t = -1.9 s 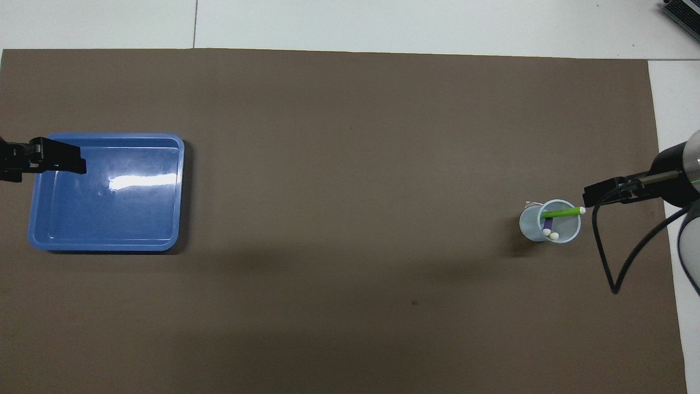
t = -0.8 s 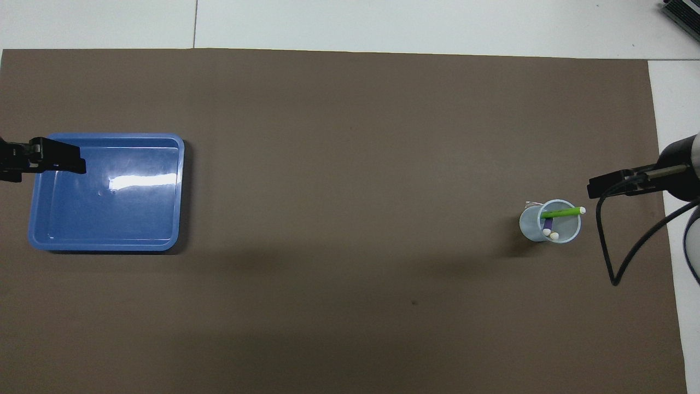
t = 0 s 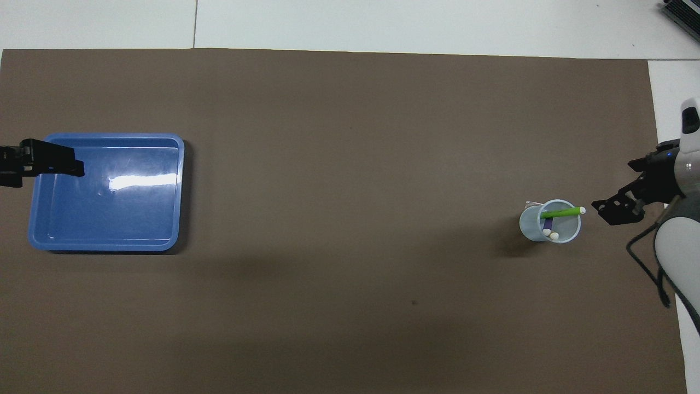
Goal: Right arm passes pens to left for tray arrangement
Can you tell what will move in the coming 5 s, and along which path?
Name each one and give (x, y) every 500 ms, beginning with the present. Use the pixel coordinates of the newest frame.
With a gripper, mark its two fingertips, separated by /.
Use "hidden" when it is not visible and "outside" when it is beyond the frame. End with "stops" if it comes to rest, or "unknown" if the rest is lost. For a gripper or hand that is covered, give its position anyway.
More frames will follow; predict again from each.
green pen: (560, 213) (560, 213) (560, 213) (560, 213) (560, 213) (560, 213) (560, 213) (560, 213) (563, 215) (580, 212) (586, 211)
robot's left gripper: (76, 168)/(17, 179) (85, 178)/(28, 189) (91, 183)/(34, 194) (144, 198)/(102, 224) (202, 190)/(183, 235) (234, 211)/(216, 258) (235, 208)/(226, 261) (261, 213)/(253, 265) (291, 223)/(284, 273) (283, 217)/(282, 269) (276, 208)/(278, 262)
robot's right gripper: (634, 167)/(599, 204) (637, 179)/(612, 222) (603, 193)/(595, 237) (577, 190)/(579, 224) (574, 193)/(576, 222) (573, 196)/(575, 222) (574, 199)/(575, 221) (576, 203)/(577, 216) (577, 210)/(577, 218) (602, 206)/(602, 214) (620, 207)/(618, 217)

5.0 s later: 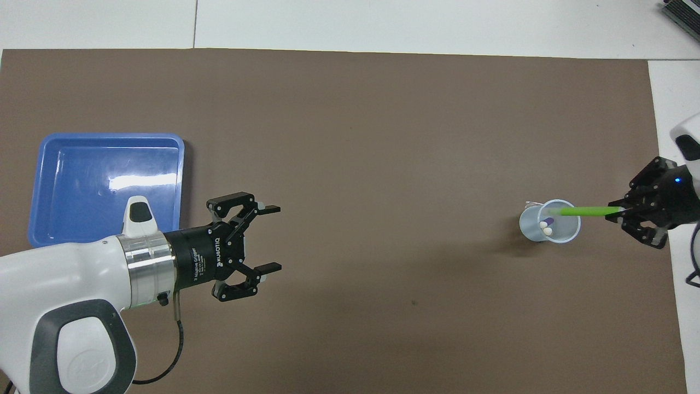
green pen: (586, 211) (499, 216) (399, 234) (349, 250) (341, 255) (342, 255) (342, 255) (342, 255) (340, 256) (331, 259) (316, 259)
robot's left gripper: (276, 208)/(278, 261) (271, 189)/(277, 243) (280, 186)/(288, 241) (305, 192)/(311, 244) (324, 207)/(328, 259) (339, 224)/(342, 275) (345, 234)/(346, 263) (345, 235)/(347, 268) (343, 248)/(343, 259) (341, 252)/(341, 262) (320, 247)/(319, 258)
robot's right gripper: (614, 207)/(612, 217) (511, 218)/(507, 226) (420, 240)/(414, 248) (371, 259)/(364, 267) (363, 265)/(355, 272) (363, 265)/(356, 272) (363, 263)/(355, 270) (363, 263)/(356, 270) (359, 264)/(352, 271) (359, 264)/(350, 272) (455, 236)/(417, 261)

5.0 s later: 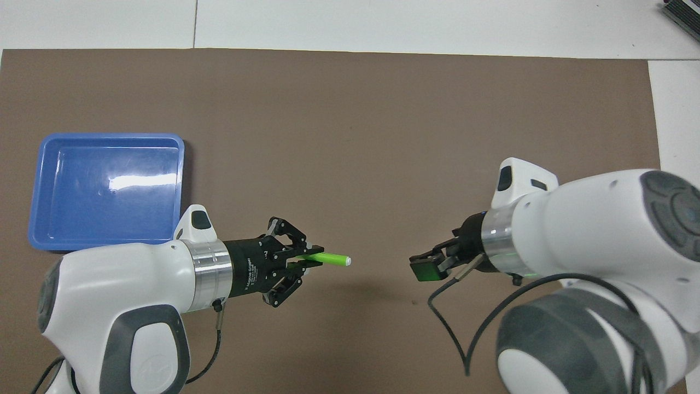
green pen: (318, 258) (285, 266) (205, 264) (135, 255) (120, 229) (133, 212) (144, 208) stops
yellow pen: hidden hidden (545, 229) hidden hidden hidden hidden hidden (548, 228) (561, 227) (559, 219)
robot's left gripper: (322, 247)/(321, 258) (295, 255)/(292, 264) (208, 261)/(200, 267) (134, 257)/(125, 259) (128, 228)/(119, 230) (139, 214)/(130, 215) (152, 208)/(145, 209) (153, 204)/(146, 206) (166, 198)/(139, 205) (162, 192)/(123, 202) (158, 175)/(120, 194)
robot's right gripper: (447, 237)/(411, 262) (571, 215)/(529, 237) (597, 228)/(555, 243) (571, 238)/(541, 241) (565, 231)/(540, 235) (557, 230)/(536, 234) (559, 227)/(542, 232) (560, 227)/(542, 232) (558, 224)/(549, 227) (586, 215)/(579, 220) (615, 205)/(606, 212)

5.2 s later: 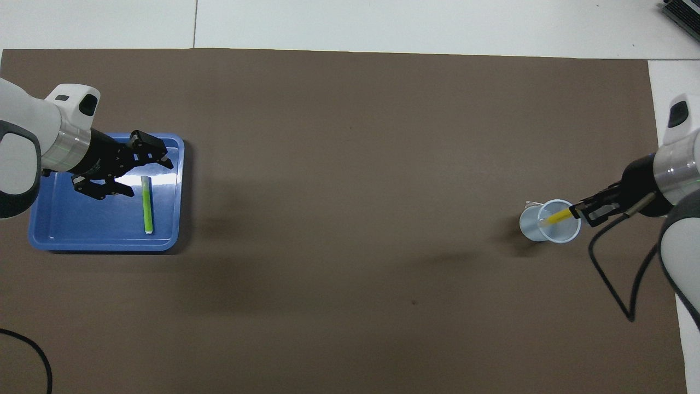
yellow pen: (559, 217) (466, 213) (399, 204) (376, 212) (353, 221) (340, 225) stops
robot's left gripper: (167, 165)/(131, 190) (203, 144)/(182, 190) (216, 132)/(210, 186) (263, 144)/(255, 199) (306, 167)/(304, 220) (323, 189)/(324, 241) (331, 194)/(333, 242) (335, 197)/(337, 244) (339, 209)/(340, 240) (340, 220)/(340, 230) (341, 224)/(341, 234)
robot's right gripper: (588, 206)/(579, 211) (488, 207)/(479, 207) (418, 204)/(410, 200) (367, 219)/(358, 215) (359, 228)/(350, 224) stops

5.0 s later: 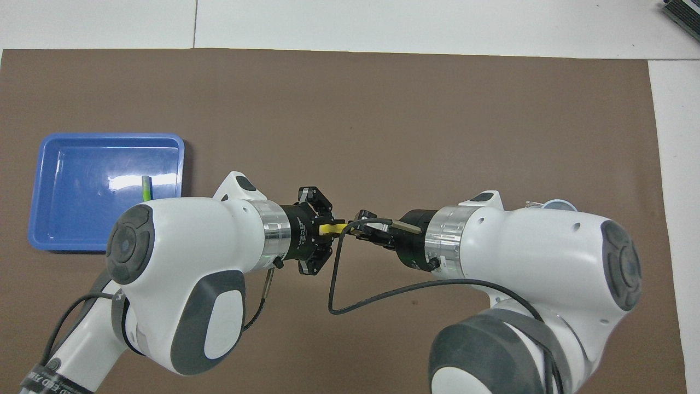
yellow pen: (340, 229) (301, 240) (226, 237) (144, 225) (84, 212) (92, 203) (105, 200) (111, 198) (109, 198) stops
robot's left gripper: (341, 224)/(341, 234) (313, 232)/(310, 242) (226, 231)/(219, 238) (116, 224)/(106, 226) (92, 209)/(82, 209) (98, 199)/(89, 199) (115, 197)/(107, 197) (111, 194)/(103, 193) (125, 194)/(99, 192) (129, 194)/(97, 193) (129, 194)/(90, 195)
robot's right gripper: (364, 232)/(348, 226) (410, 242)/(367, 228) (498, 254)/(452, 260) (555, 238)/(520, 268) (558, 211)/(547, 255) (550, 207)/(546, 235) (549, 202)/(548, 226) (543, 203)/(542, 227) (542, 206)/(542, 225) stops

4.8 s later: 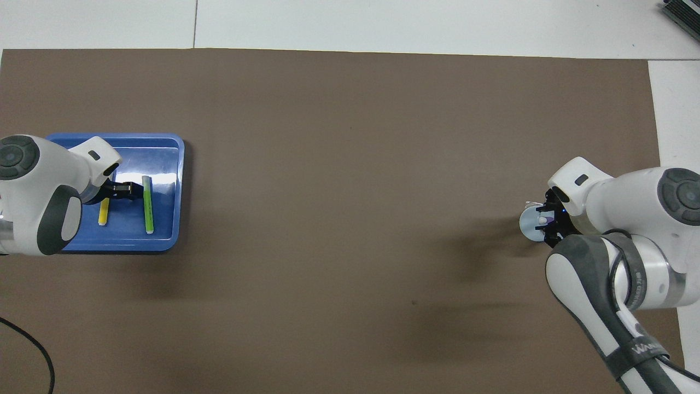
purple pen: (547, 221) (546, 218) (553, 212) (552, 213) (519, 234) (489, 240) (385, 219) (361, 205) (312, 215) stops
robot's left gripper: (131, 194)/(97, 195) (132, 190)/(90, 193) (132, 175)/(92, 187) (171, 165)/(136, 192) (201, 153)/(175, 193) (198, 142)/(180, 193) (213, 148)/(208, 203) (227, 163)/(236, 215) (266, 187)/(279, 238) (291, 196)/(306, 245) (300, 203)/(317, 252)
robot's right gripper: (541, 209)/(541, 227) (541, 213)/(541, 221) (553, 203)/(552, 211) (576, 186)/(572, 194) (525, 210)/(518, 214) (466, 218)/(458, 217) (407, 203)/(401, 198) (370, 197)/(365, 191) (339, 211)/(334, 205) stops

